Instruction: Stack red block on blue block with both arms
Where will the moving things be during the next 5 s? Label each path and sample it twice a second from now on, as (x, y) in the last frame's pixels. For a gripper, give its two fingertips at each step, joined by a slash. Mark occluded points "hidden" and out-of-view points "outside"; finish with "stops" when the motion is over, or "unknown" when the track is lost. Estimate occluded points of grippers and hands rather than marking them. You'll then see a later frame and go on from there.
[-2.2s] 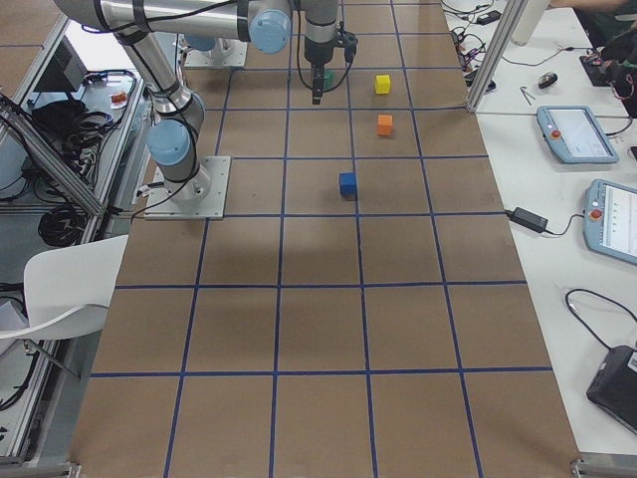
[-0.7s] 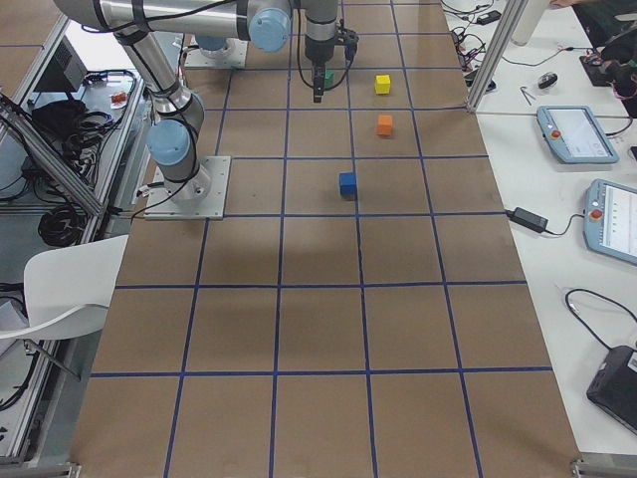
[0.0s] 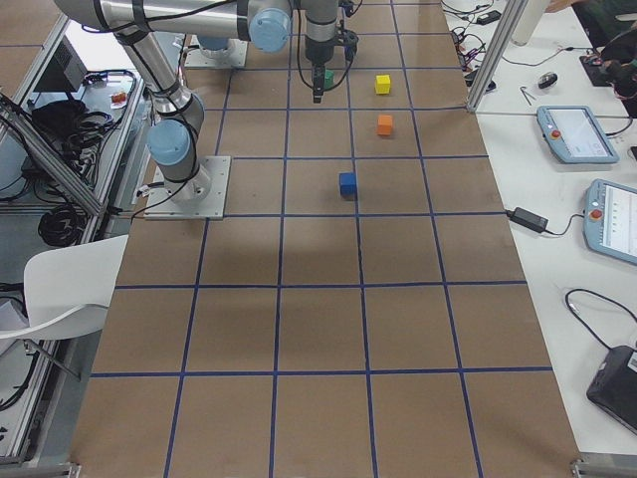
red block: hidden hidden hidden hidden (354, 61) (352, 81) (350, 96) (348, 104) stops
left gripper: (317, 103)/(318, 94) (316, 103)/(317, 94) (316, 103)/(317, 94) (317, 103)/(318, 94) (317, 104)/(318, 95) (318, 104)/(319, 95) (319, 105)/(320, 96) (320, 106)/(320, 97) (328, 110)/(329, 101) (336, 115)/(337, 106) (343, 119)/(344, 109)
right gripper: outside outside outside outside (358, 65)/(352, 60) (356, 86)/(352, 80) (356, 102)/(351, 93) (357, 110)/(350, 100) outside outside outside

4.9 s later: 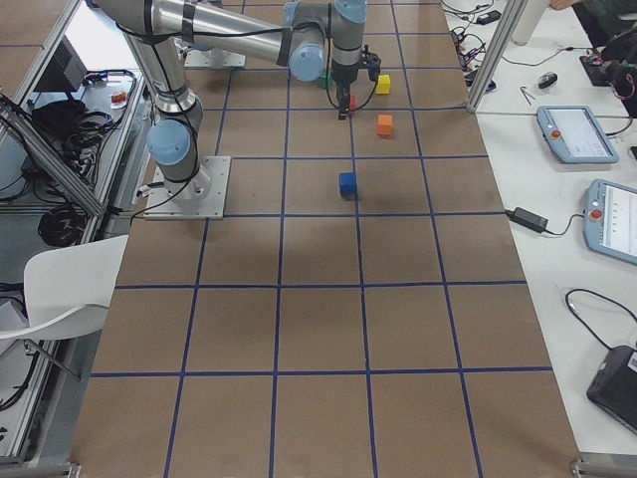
red block: (348, 105) (348, 105) (348, 105) (348, 105) (348, 105) (348, 105) (348, 105) (350, 102) (352, 99) (349, 120) (345, 140)
left gripper: (342, 119)/(343, 110) (346, 114)/(346, 105) (349, 109)/(349, 100) (350, 107)/(350, 98) (349, 107)/(349, 98) (347, 109)/(349, 100) (346, 110)/(348, 101) (347, 108)/(351, 100) (348, 104)/(355, 98) (346, 125)/(352, 118) (344, 145)/(349, 138)

